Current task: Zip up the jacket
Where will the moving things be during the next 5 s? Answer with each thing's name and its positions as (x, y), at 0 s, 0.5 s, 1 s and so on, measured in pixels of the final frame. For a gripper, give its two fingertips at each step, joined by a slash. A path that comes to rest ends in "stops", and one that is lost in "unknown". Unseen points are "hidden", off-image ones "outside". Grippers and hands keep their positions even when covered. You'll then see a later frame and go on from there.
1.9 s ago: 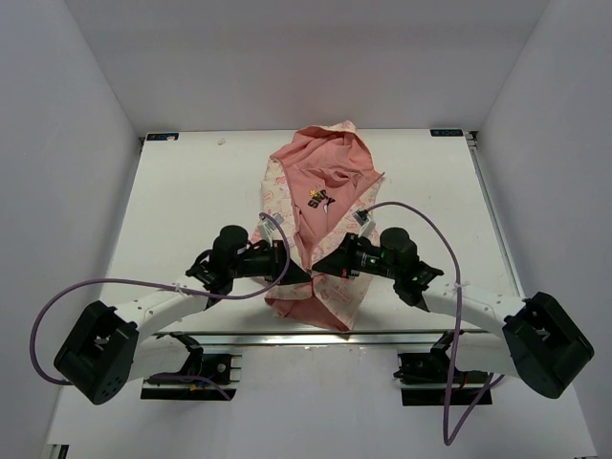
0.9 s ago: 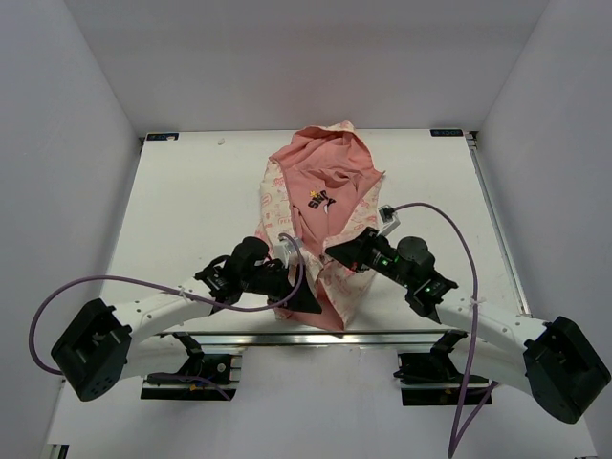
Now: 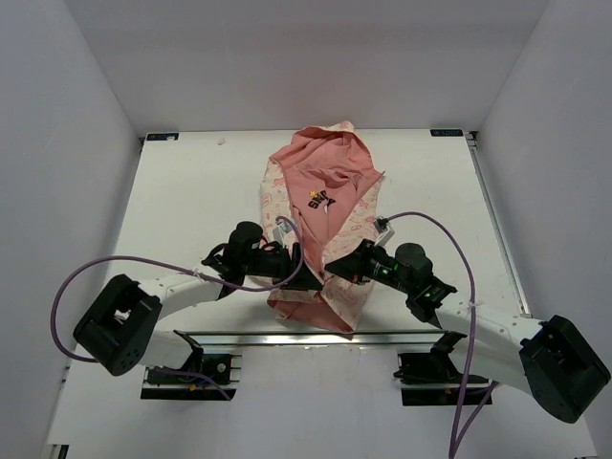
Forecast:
robot's left gripper: (313, 287)/(322, 287) (319, 285)/(319, 285) (318, 284)/(318, 284) (315, 284)/(315, 284) (292, 282)/(310, 281) (306, 291)/(318, 284) (313, 279)/(320, 267) (322, 270)/(327, 260) (326, 266)/(327, 265) (324, 266)/(325, 265) (321, 271)/(323, 271)
robot's right gripper: (325, 265)/(325, 265) (322, 269)/(327, 269) (325, 276)/(325, 276) (323, 272)/(323, 272) (321, 268)/(321, 268) (319, 267)/(319, 267) (325, 266)/(325, 266) (328, 266)/(328, 266) (327, 266)/(327, 266) (325, 265)/(331, 267) (332, 265)/(348, 261)

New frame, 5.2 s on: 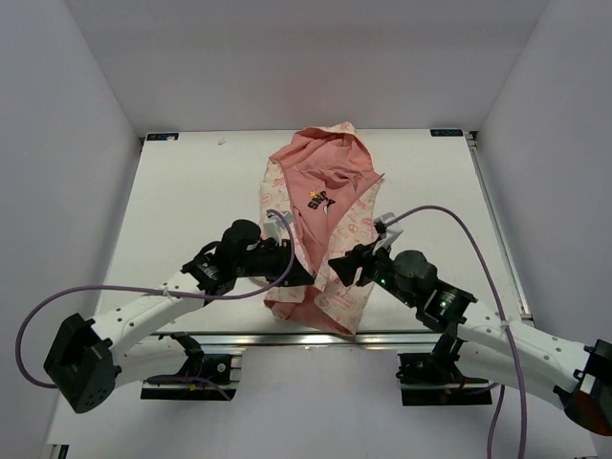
robot's left gripper: (312, 280)/(314, 280) (333, 256)/(334, 257) (341, 225)/(342, 225) (330, 223)/(331, 223) (327, 216)/(328, 217) (317, 212)/(319, 213) (315, 214)/(316, 214) (324, 220)/(325, 219) (327, 218)/(327, 217) (317, 209)/(318, 207) (328, 213)/(329, 212)
robot's right gripper: (330, 259)/(345, 252) (321, 244)/(335, 234) (338, 238)/(344, 224) (342, 205)/(352, 191) (320, 204)/(324, 188) (326, 236)/(321, 223) (316, 236)/(319, 225) (325, 236)/(326, 226) (335, 237)/(340, 225) (339, 229)/(354, 221) (329, 229)/(334, 228)

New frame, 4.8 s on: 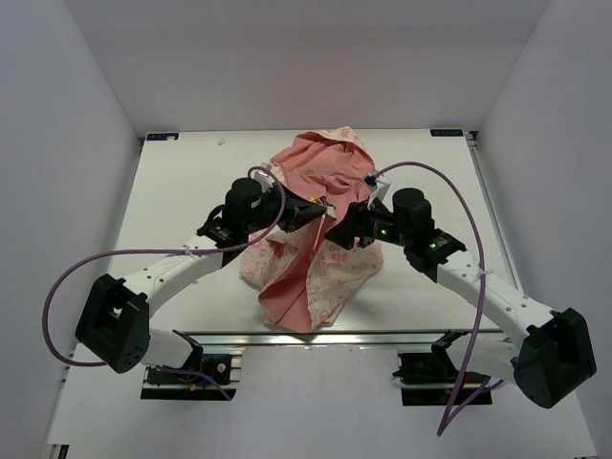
robot's left gripper: (324, 210)/(324, 209) (329, 222)/(329, 221) (337, 209)/(338, 208) (342, 218)/(342, 217) (350, 227)/(350, 226) stops
robot's right gripper: (325, 234)/(338, 228) (340, 226)/(340, 226) (347, 228)/(347, 228) (338, 242)/(352, 239) (365, 222)/(384, 221) (372, 231)/(388, 225) (351, 236)/(365, 224) (346, 239)/(359, 225) (349, 231)/(351, 229) (355, 230)/(355, 230) (361, 223)/(372, 218)

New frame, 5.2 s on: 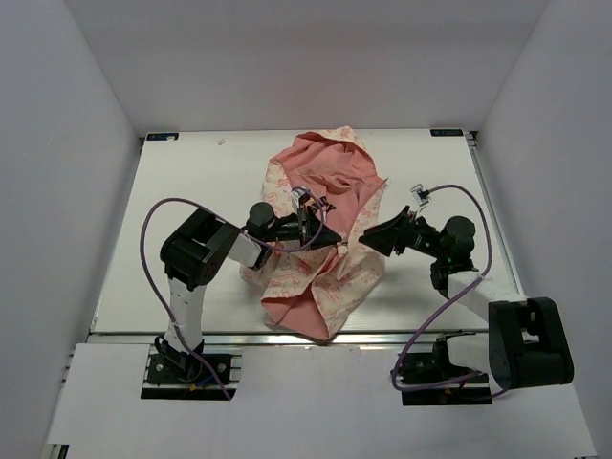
robot's left gripper: (342, 240)/(342, 239) (334, 232)/(334, 231) (333, 231)/(333, 230) (332, 230)/(332, 229) (331, 226)/(331, 225) (329, 224)/(329, 223) (329, 224)/(328, 223) (329, 224)/(328, 223) (329, 223)/(329, 222) (325, 231)/(325, 230) (324, 231)/(324, 230)
robot's right gripper: (359, 236)/(364, 230) (348, 245)/(349, 243) (341, 239)/(342, 241) (333, 233)/(333, 239) (348, 218)/(346, 223) (343, 238)/(342, 229) (335, 227)/(337, 222) (326, 229)/(327, 225) (326, 228)/(327, 226) (333, 224)/(333, 222) (332, 229)/(332, 226)

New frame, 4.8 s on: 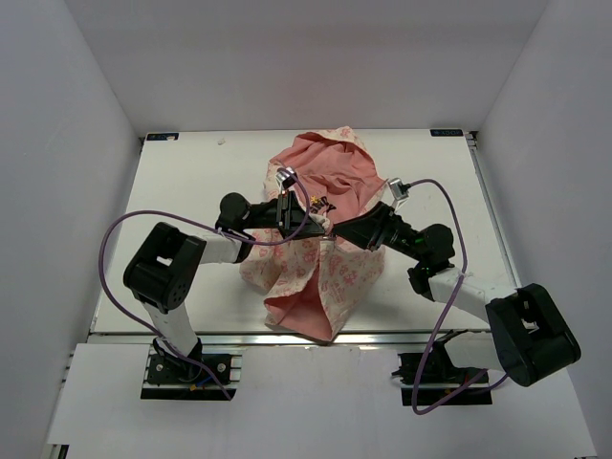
robot's left gripper: (325, 231)/(324, 230) (322, 229)/(322, 228) (321, 228)/(321, 227) (321, 227)/(321, 226) (321, 227)/(321, 227) (320, 230)/(320, 229) (320, 231)/(320, 230) (317, 231)/(317, 230) (311, 237)/(311, 236) (304, 238)/(311, 237) (306, 253)/(320, 256)
robot's right gripper: (332, 228)/(332, 226) (331, 231)/(331, 228) (330, 233)/(331, 231) (331, 232)/(332, 231) (332, 232)/(332, 231) (329, 234)/(330, 233) (327, 231)/(327, 231) (323, 229)/(323, 229) (334, 228)/(334, 228) (327, 232)/(327, 232) (323, 238)/(323, 238)

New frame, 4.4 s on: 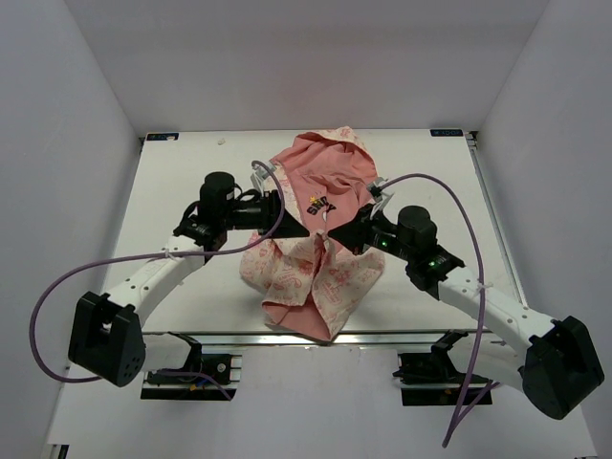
pink patterned hooded jacket: (318, 234) (318, 234) (318, 234) (318, 234) (318, 234) (317, 235) (310, 244) (310, 247) (316, 241) stops
robot's left gripper: (305, 233)/(309, 232) (306, 252)/(320, 254) (327, 272)/(343, 275) (321, 258)/(336, 260) (329, 252)/(329, 252) (310, 252)/(310, 252) (269, 263)/(269, 263) (254, 271)/(254, 271) (253, 293)/(282, 285) (259, 220)/(291, 211) (192, 209)/(218, 192)
robot's right gripper: (329, 231)/(329, 231) (323, 238)/(323, 238) (324, 239)/(324, 239) (327, 240)/(327, 240) (327, 241)/(327, 241) (330, 229)/(330, 229) (332, 202)/(332, 202) (372, 150)/(372, 150) (355, 134)/(378, 133) (379, 151)/(408, 156) (398, 221)/(426, 231)

